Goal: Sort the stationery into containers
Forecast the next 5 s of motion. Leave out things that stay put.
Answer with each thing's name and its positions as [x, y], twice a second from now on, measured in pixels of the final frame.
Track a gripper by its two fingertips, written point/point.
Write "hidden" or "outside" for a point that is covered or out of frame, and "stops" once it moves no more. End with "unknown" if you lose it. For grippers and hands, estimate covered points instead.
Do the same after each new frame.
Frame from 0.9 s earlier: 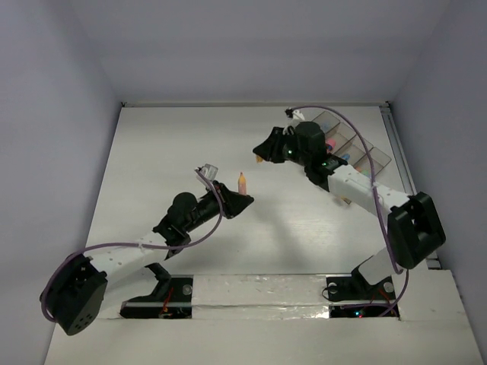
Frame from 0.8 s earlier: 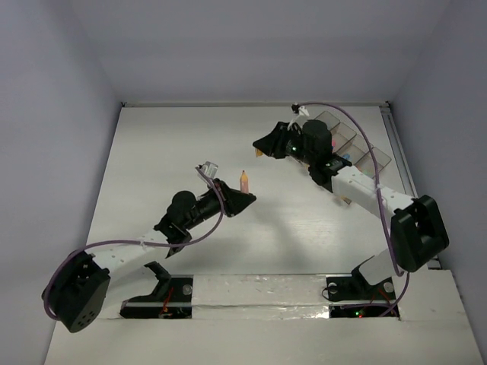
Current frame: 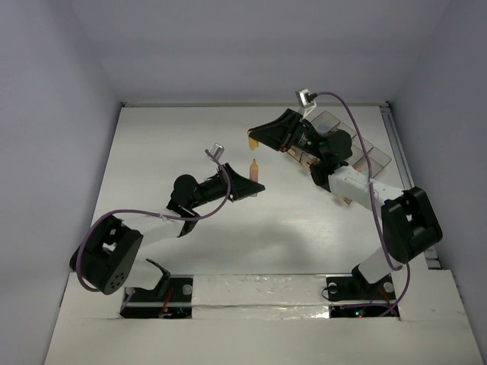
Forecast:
orange highlighter cap: [253, 141] [253, 144] [253, 148] [253, 148] [253, 149] [254, 151] [254, 151] [255, 151] [255, 152] [255, 155] [257, 161]
right gripper: [248, 135]/[249, 130] [248, 138]/[249, 134] [248, 141]/[249, 138] [248, 142]/[249, 138] [249, 143]/[249, 139] [250, 144]/[250, 141] [251, 144]/[251, 141] [251, 144]/[251, 141] [251, 145]/[252, 142] [251, 148]/[252, 144] [254, 155]/[254, 151]

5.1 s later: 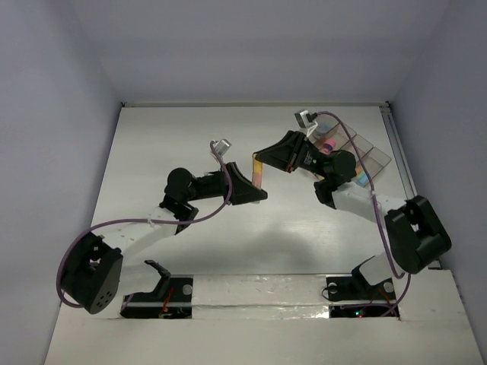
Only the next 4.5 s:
orange highlighter body: [256, 185] [258, 178] [256, 169] [237, 122] [246, 135] [311, 148] [352, 163] hidden hidden [348, 182]
orange highlighter cap: [258, 163] [259, 156] [257, 150] [260, 127] [269, 138] [310, 145] hidden hidden hidden hidden
left gripper: [267, 194]/[265, 198] [268, 184]/[266, 190] [266, 177]/[264, 182] [250, 129]/[246, 132] [260, 140]/[256, 144] [320, 154]/[318, 154] [357, 172]/[355, 167] [352, 179]/[349, 175] [352, 184]/[347, 179] [324, 154]/[314, 169]
right gripper: [255, 157]/[254, 153] [255, 153]/[258, 146] [253, 153]/[258, 146] [249, 196]/[273, 203] [268, 177]/[288, 196] [317, 166]/[327, 193] [340, 168]/[345, 197] [340, 173]/[344, 202] [341, 174]/[346, 203] [351, 169]/[355, 203]

